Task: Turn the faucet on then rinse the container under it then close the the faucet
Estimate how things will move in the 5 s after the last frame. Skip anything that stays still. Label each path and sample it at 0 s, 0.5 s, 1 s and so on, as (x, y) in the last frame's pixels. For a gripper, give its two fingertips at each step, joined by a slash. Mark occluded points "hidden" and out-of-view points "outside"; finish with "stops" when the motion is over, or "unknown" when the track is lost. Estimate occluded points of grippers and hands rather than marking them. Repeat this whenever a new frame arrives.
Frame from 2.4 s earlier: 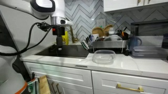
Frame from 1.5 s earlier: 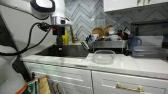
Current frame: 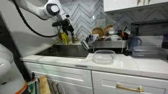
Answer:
gripper: (73, 35)/(68, 35) (76, 35)/(71, 34) (77, 35)/(71, 34) (77, 35)/(72, 34) (78, 36)/(72, 34) (79, 35)/(74, 34) (79, 35)/(74, 34) (80, 36)/(75, 34) (81, 36)/(76, 34) (81, 36)/(76, 34) (82, 37)/(77, 35)

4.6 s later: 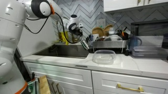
gripper: (81, 36)/(76, 34) (82, 37)/(78, 35) (82, 36)/(78, 34) (81, 35)/(77, 32) (81, 32)/(76, 30) (85, 28)/(79, 25) (86, 28)/(79, 25) (91, 27)/(83, 26) (101, 26)/(89, 24) (101, 28)/(89, 26) (107, 36)/(94, 33)

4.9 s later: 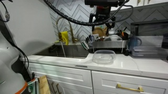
clear plastic container: (104, 57) (104, 57) (104, 57) (104, 57) (104, 57) (103, 56) (103, 56) (100, 50) (87, 39) (76, 32) (69, 33)
gripper: (107, 35)/(94, 32) (109, 38)/(96, 35) (116, 47)/(103, 43) (120, 56)/(107, 51) (120, 58)/(109, 54) (115, 61)/(109, 58) (114, 60)/(113, 60) (113, 56)/(112, 55) (98, 42)/(97, 42) (85, 34)/(85, 33) (76, 35)/(76, 35)

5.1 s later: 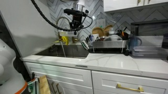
clear plastic container: (68, 33) (68, 34) (66, 34) (59, 38) (58, 43) (59, 45) (60, 48) (60, 50) (61, 50) stops
gripper: (76, 35)/(75, 35) (75, 35)/(75, 35) (74, 36)/(73, 36) (66, 39)/(66, 39) (65, 45)/(64, 44) (65, 45)/(65, 45) (65, 49)/(65, 49) (66, 51)/(65, 51) stops

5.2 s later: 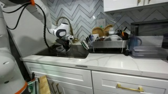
clear plastic container: (62, 49) (63, 52) (68, 49) (72, 44) (76, 39) (77, 37) (78, 37) (76, 41) (74, 41) (72, 40) (71, 40)
gripper: (67, 51)/(66, 51) (68, 52)/(68, 52) (72, 48)/(72, 48) (77, 40)/(76, 40) (78, 32)/(78, 33) (78, 28)/(78, 28) (79, 30)/(78, 30) (78, 36)/(78, 36) (78, 38)/(78, 38) (75, 39)/(74, 39) (73, 39)/(73, 39)

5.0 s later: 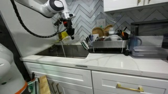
clear plastic container: (71, 40) (69, 42) (74, 40) (78, 44) (80, 47) (83, 52) (87, 57) (90, 57) stops
gripper: (73, 39)/(73, 39) (73, 41)/(72, 41) (78, 39)/(78, 39) (83, 44)/(83, 44) (85, 47)/(84, 47) (93, 57)/(92, 57) (94, 62)/(93, 62) (97, 63)/(95, 62) (104, 53)/(96, 50) (93, 33)/(84, 32) (76, 29)/(69, 27)

